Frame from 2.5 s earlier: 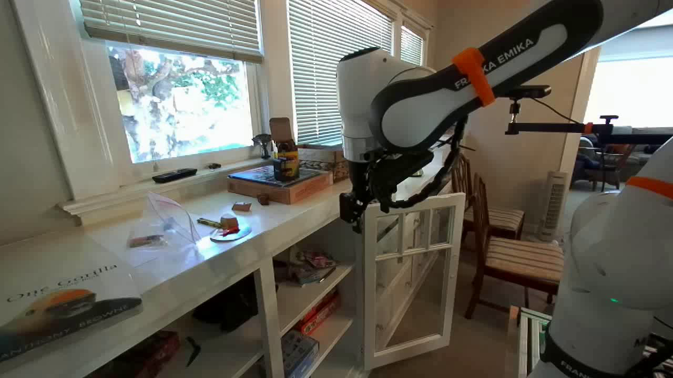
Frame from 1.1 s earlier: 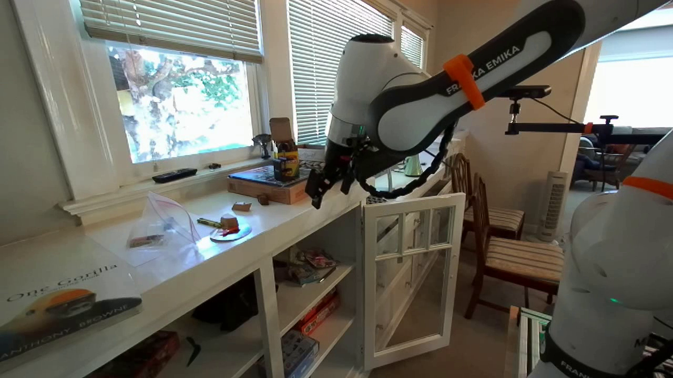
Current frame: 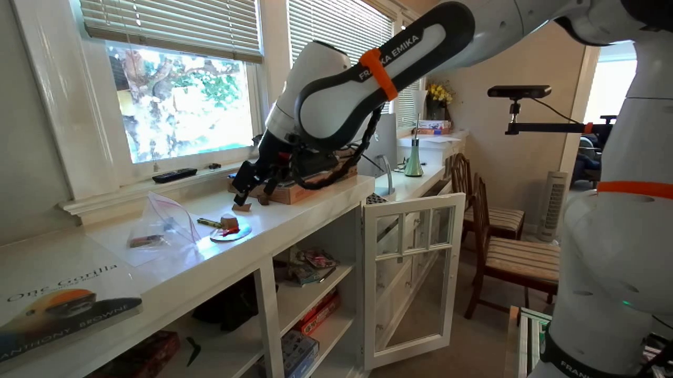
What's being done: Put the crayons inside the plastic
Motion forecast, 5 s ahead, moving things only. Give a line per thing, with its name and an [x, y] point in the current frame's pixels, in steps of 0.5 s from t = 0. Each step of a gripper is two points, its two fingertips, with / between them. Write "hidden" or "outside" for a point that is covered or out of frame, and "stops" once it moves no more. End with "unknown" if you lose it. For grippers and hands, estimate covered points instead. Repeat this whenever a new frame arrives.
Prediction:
gripper: [267, 194]/[241, 204] [258, 194]/[232, 204] [257, 192]/[231, 202] [239, 192]/[211, 201] [208, 209]/[193, 215] [177, 216]/[176, 216] [165, 218]/[165, 218] [165, 216]/[165, 216] [168, 219]/[165, 220] [179, 213]/[161, 223] [188, 208]/[161, 223]

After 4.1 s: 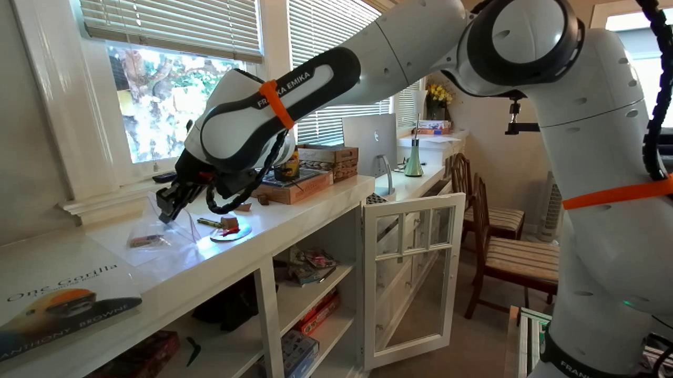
gripper: [169, 218]/[165, 221] [181, 212]/[160, 223] [188, 209]/[161, 223] [181, 200]/[152, 213] [173, 187]/[141, 195] [209, 183]/[180, 190] [237, 194]/[212, 203] [239, 199]/[213, 210] [226, 204]/[200, 214] [216, 215]/[196, 223] [211, 219]/[202, 224]

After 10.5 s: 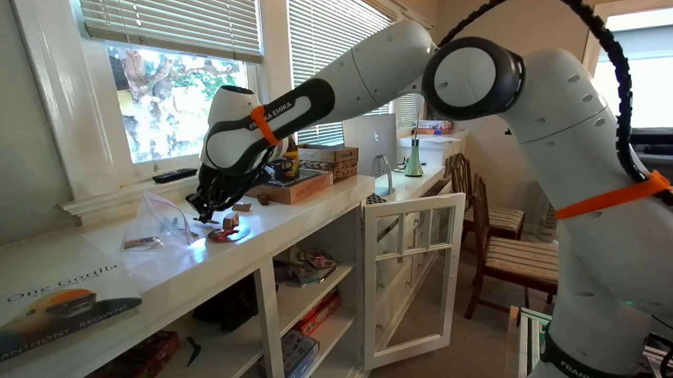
yellow-green crayon: [206, 220] [195, 201] [186, 190] [184, 191] [192, 204] [194, 216] [191, 217] [183, 216] [172, 216] [169, 220] [175, 227]
gripper: [207, 220]/[204, 221] [198, 199]/[195, 200] [185, 189]/[182, 190] [186, 189]/[183, 190] [194, 203]/[191, 204] [195, 215]/[193, 217] [192, 217]/[190, 219] [184, 215]/[181, 217] [171, 215]/[168, 217] [164, 216]/[161, 218] [167, 215]/[157, 219]

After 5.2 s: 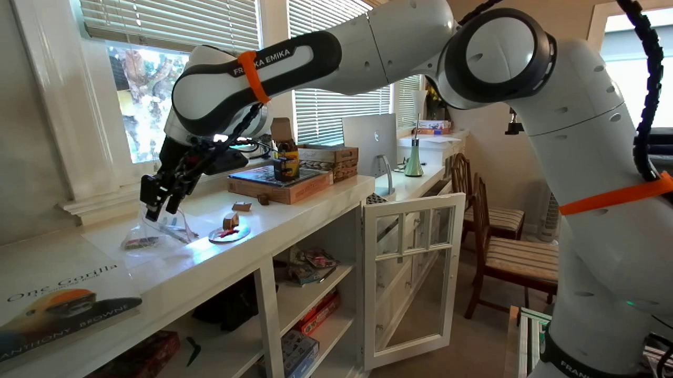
yellow-green crayon: [178, 230] [183, 233] [183, 234] [183, 234] [183, 234] [183, 234] [184, 233] [185, 232] [188, 231] [190, 228] [185, 217]
gripper: [170, 212]/[153, 219] [170, 195]/[139, 205] [177, 182]/[145, 188] [207, 190]/[176, 196] [222, 204]/[191, 213] [218, 210]/[187, 221] [208, 213]/[178, 226] [212, 216]/[182, 228] [203, 225]/[187, 232] [196, 228]/[193, 230] [192, 216]/[189, 218]

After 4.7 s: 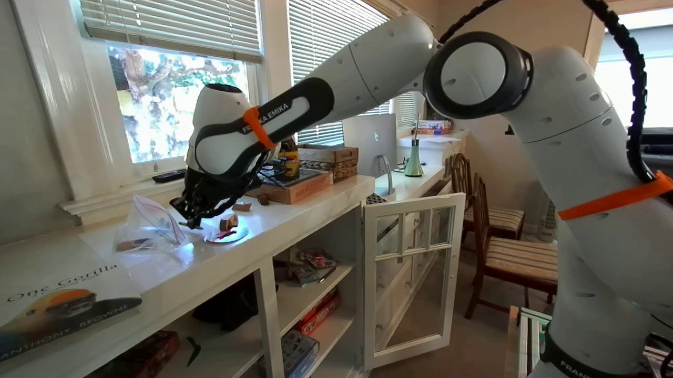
yellow-green crayon: [190, 226] [180, 209] [173, 197] [168, 199] [169, 210] [172, 218] [169, 221] [162, 222] [154, 223] [149, 230] [148, 240]
gripper: [196, 226]/[192, 227] [186, 208]/[182, 209] [179, 195]/[175, 196] [174, 196]/[170, 198] [176, 208]/[172, 210] [178, 218]/[175, 219] [177, 219]/[174, 221] [169, 219]/[165, 221] [159, 222]/[155, 224] [160, 220]/[144, 226] [168, 205]/[131, 218]

